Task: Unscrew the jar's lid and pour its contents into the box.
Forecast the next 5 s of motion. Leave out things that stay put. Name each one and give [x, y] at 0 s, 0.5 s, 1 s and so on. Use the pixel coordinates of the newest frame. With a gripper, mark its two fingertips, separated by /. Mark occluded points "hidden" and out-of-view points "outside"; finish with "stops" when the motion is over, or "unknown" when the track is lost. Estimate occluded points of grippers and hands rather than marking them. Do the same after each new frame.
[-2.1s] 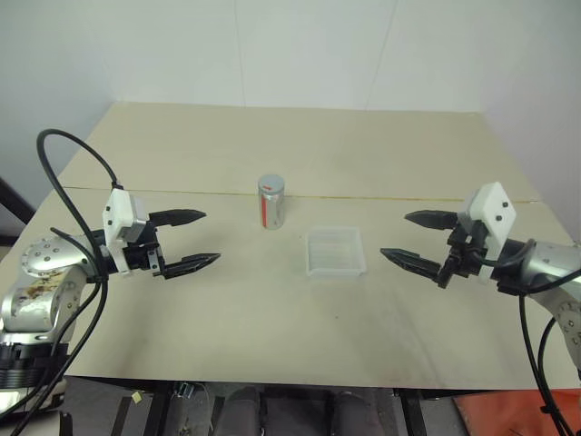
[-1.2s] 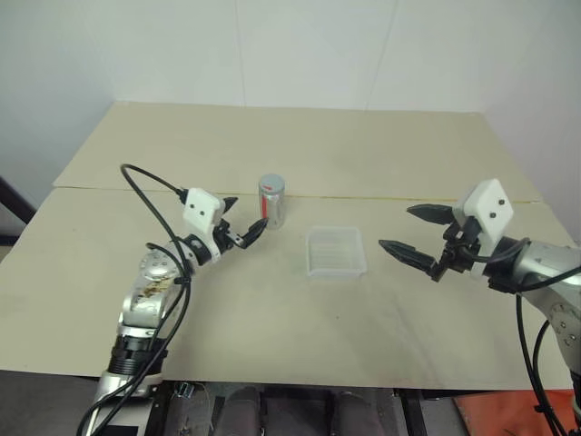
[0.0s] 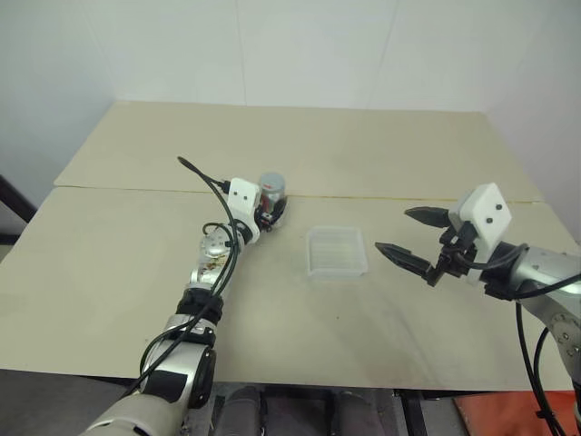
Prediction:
silver jar with red stripe: [272, 203] [267, 202] [262, 204] [272, 211] [279, 212] [276, 220] [267, 243] [269, 231] [271, 220] stops
grey lid with red mark: [271, 183] [265, 181] [260, 179] [270, 185] [277, 187] [275, 195] [267, 218] [267, 205] [268, 195] stops
left gripper: [263, 191]/[287, 198] [263, 188]/[282, 199] [264, 189]/[278, 205] [274, 193]/[287, 215] [281, 193]/[294, 217] [278, 200]/[290, 227] [270, 223]/[281, 254] [271, 211]/[284, 239] [272, 202]/[286, 226] [272, 200]/[284, 224] [269, 199]/[281, 224]
right gripper: [404, 213]/[374, 243] [370, 188]/[342, 223] [329, 158]/[303, 197] [293, 157]/[268, 194] [276, 165]/[252, 195] [262, 180]/[250, 208] [243, 205]/[253, 241] [254, 182]/[244, 218] [263, 162]/[235, 198] [264, 160]/[234, 192] [267, 167]/[238, 200]

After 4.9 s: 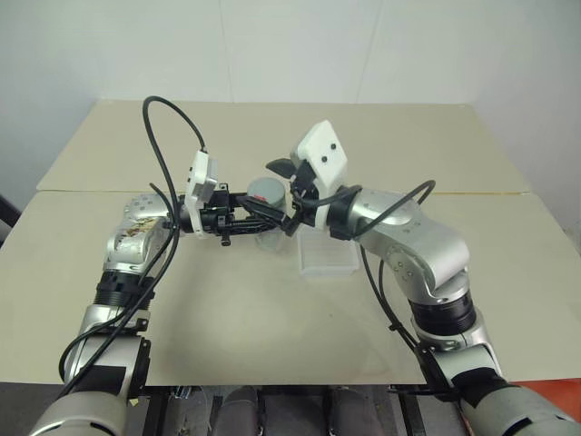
silver jar with red stripe: [268, 217] [264, 218] [254, 222] [271, 214] [272, 212] [268, 213] [262, 216] [264, 215] [271, 213] [269, 213] [264, 213]
grey lid with red mark: [266, 192] [261, 193] [251, 196] [268, 189] [270, 186] [265, 187] [260, 191] [262, 189] [269, 187] [267, 187] [261, 187]
left gripper: [270, 199]/[281, 223] [266, 199]/[277, 224] [257, 203]/[270, 226] [273, 195]/[285, 218] [274, 193]/[286, 216] [269, 194]/[281, 217] [264, 197]/[277, 220] [266, 196]/[279, 219] [273, 193]/[285, 217] [271, 194]/[283, 217] [266, 194]/[279, 216]
right gripper: [265, 166]/[236, 198] [274, 173]/[246, 206] [313, 162]/[283, 189] [279, 161]/[251, 197] [273, 165]/[244, 200] [279, 167]/[250, 200] [298, 163]/[268, 193] [292, 160]/[263, 190] [265, 161]/[235, 192] [274, 158]/[242, 188] [291, 160]/[258, 190]

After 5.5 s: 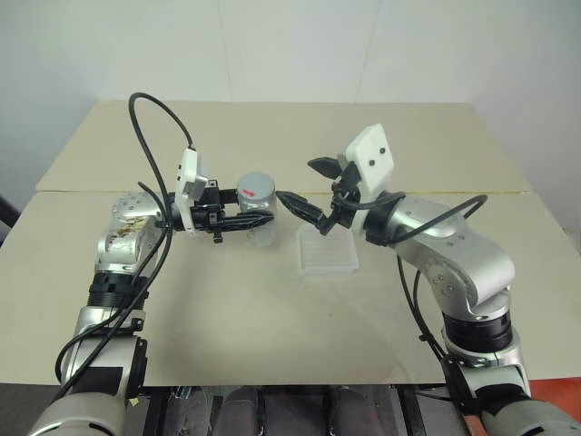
silver jar with red stripe: [259, 213] [261, 213] [268, 214] [268, 214] [267, 213] [265, 225] [265, 214] [270, 193] [309, 178] [353, 190] [347, 189]
grey lid with red mark: [256, 187] [259, 188] [266, 189] [266, 189] [265, 188] [310, 160] [390, 213] [413, 242] [416, 246] stops
left gripper: [261, 194]/[275, 215] [263, 195]/[277, 217] [270, 196]/[283, 219] [270, 196]/[283, 219] [269, 195]/[282, 218] [267, 207]/[280, 229] [267, 197]/[280, 219] [272, 177]/[287, 200] [314, 172]/[326, 189] [365, 197]/[371, 202] [360, 193]/[367, 194]
right gripper: [307, 163]/[275, 193] [300, 166]/[273, 202] [275, 161]/[246, 193] [271, 163]/[241, 195] [262, 168]/[242, 193] [311, 139]/[288, 164] [392, 200]/[369, 208] [419, 221]/[387, 229] [416, 210]/[388, 228] [405, 208]/[386, 236] [402, 208]/[381, 234]

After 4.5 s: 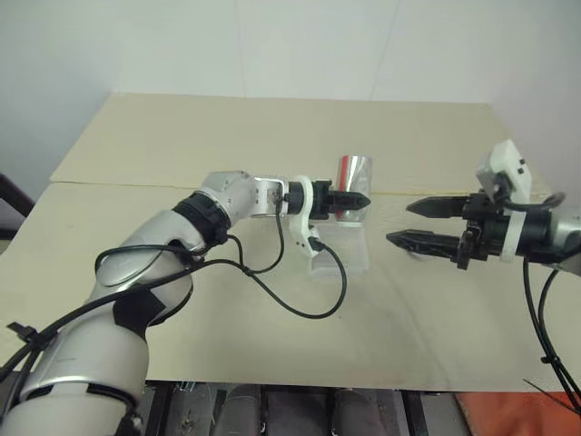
silver jar with red stripe: [353, 190] [347, 189] [278, 166] [268, 192] [325, 204] [339, 204] [343, 186] [295, 167] [246, 178] [253, 198] [295, 197]
left gripper: [365, 197]/[371, 202] [360, 193]/[367, 194] [270, 155]/[292, 164] [259, 179]/[284, 186] [330, 204]/[348, 202] [350, 208]/[358, 210] [356, 192]/[363, 194] [294, 161]/[313, 157] [237, 166]/[261, 172] [245, 185]/[270, 190] [295, 192]/[313, 197]
right gripper: [405, 208]/[386, 236] [402, 208]/[381, 234] [398, 211]/[375, 234] [398, 203]/[374, 229] [396, 203]/[373, 228] [400, 193]/[375, 218] [393, 188]/[370, 213] [391, 194]/[368, 217] [388, 199]/[365, 219] [389, 199]/[365, 219] [401, 192]/[375, 211]

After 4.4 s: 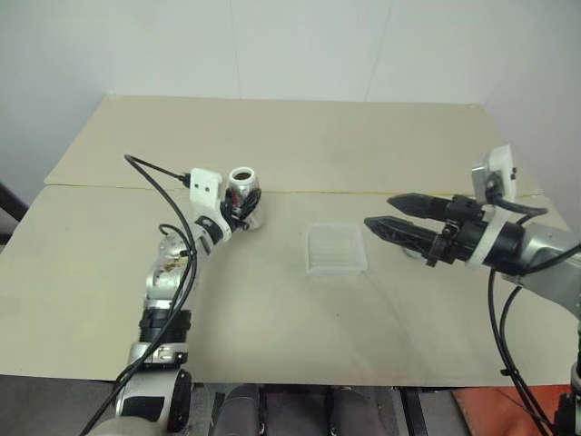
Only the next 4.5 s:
silver jar with red stripe: [244, 198] [287, 197] [329, 196] [350, 190] [319, 163] [272, 158] [258, 194] [262, 213] stops
clear plastic box: [336, 249] [341, 249] [346, 249] [348, 249] [345, 248] [342, 247] stops
small brown pellet: hidden hidden hidden [342, 243] [326, 246] [321, 246] stops
left gripper: [235, 183]/[261, 189] [285, 191]/[304, 196] [336, 198]/[347, 202] [360, 195]/[367, 197] [325, 163]/[338, 158] [266, 150]/[289, 155] [247, 181]/[273, 188] [248, 196]/[277, 212] [237, 218]/[264, 241] [214, 232]/[239, 263]
right gripper: [387, 201]/[363, 221] [399, 193]/[373, 213] [411, 185]/[383, 205] [417, 181]/[388, 200] [409, 183]/[382, 203] [407, 180]/[383, 201] [405, 180]/[382, 204] [403, 181]/[379, 206] [400, 186]/[377, 211] [398, 193]/[376, 218]

